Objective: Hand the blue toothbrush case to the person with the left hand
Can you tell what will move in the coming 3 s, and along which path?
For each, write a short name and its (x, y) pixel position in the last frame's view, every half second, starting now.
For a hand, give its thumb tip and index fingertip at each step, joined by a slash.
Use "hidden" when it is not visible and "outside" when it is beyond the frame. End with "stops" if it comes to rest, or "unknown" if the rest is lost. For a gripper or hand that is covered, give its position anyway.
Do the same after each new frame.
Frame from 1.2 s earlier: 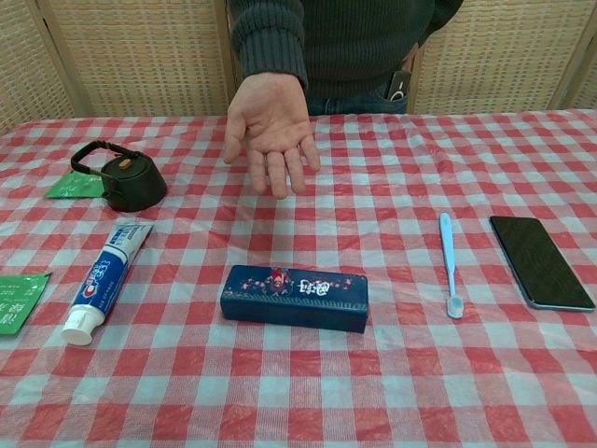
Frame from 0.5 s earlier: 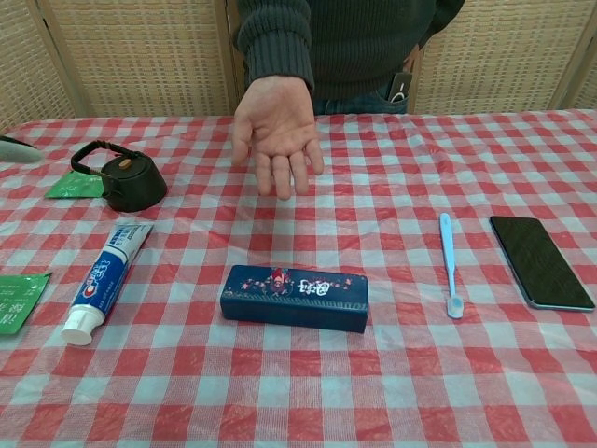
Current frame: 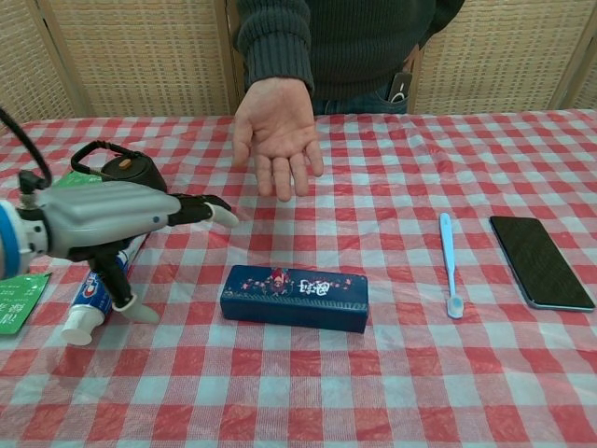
dark blue toothbrush case: (295, 298) (293, 300) (287, 304) (286, 279) (255, 150) (270, 118) (274, 124)
silver five-fingered robot hand: (158, 319)/(238, 223) (259, 335)/(317, 261) (285, 329)/(315, 279) (279, 304)/(319, 251) (254, 179)/(285, 121) (276, 137)/(319, 32) (209, 30)/(271, 4)
human hand with dark sweater sleeve: (238, 165)/(266, 195) (239, 163)/(268, 192) (238, 163)/(266, 192) (237, 161)/(264, 185) (229, 154)/(247, 180) (225, 151)/(246, 160) (226, 156)/(247, 161)

